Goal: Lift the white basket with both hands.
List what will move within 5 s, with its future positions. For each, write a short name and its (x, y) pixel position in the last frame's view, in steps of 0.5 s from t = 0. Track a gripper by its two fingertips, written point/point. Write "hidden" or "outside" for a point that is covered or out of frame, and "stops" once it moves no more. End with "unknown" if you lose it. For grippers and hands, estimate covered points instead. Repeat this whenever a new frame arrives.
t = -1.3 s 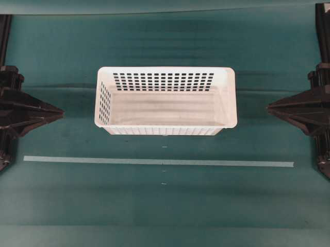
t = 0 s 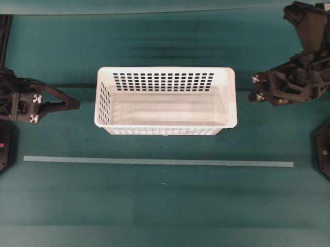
robot's left gripper: (82, 103)/(82, 103) (78, 97)/(78, 97) (80, 98)/(83, 98) (73, 99)/(96, 97) (92, 98)/(119, 97) (98, 102)/(127, 101) (95, 106)/(125, 105) (98, 107)/(126, 106) (113, 106)/(115, 106) stops
robot's right gripper: (249, 97)/(249, 97) (256, 98)/(256, 98) (240, 91)/(245, 91) (218, 92)/(251, 91) (214, 96)/(248, 96) (208, 99)/(243, 99) (203, 101)/(236, 101) (205, 102)/(237, 104) (212, 101)/(219, 102) (212, 101)/(219, 102) (215, 100)/(221, 101)

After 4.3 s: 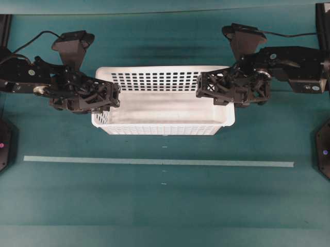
white perforated basket: (163, 100) (164, 104) (165, 108) (165, 114) (166, 128) (166, 140) (165, 148) (165, 151) stops
robot's left gripper: (113, 106)/(115, 106) (114, 104)/(117, 104) (111, 112)/(114, 112) (111, 123)/(114, 123) (109, 135)/(112, 135) (108, 147)/(111, 148) (108, 155)/(111, 155) (109, 159)/(111, 160) (108, 160)/(110, 160) (100, 157)/(118, 163) (95, 156)/(124, 166)
robot's right gripper: (212, 101)/(218, 102) (215, 100)/(221, 100) (215, 105)/(222, 106) (217, 116)/(223, 116) (219, 131)/(225, 131) (219, 145)/(226, 145) (218, 154)/(224, 153) (218, 159)/(224, 158) (216, 159)/(222, 159) (210, 160)/(226, 159) (200, 161)/(234, 158)

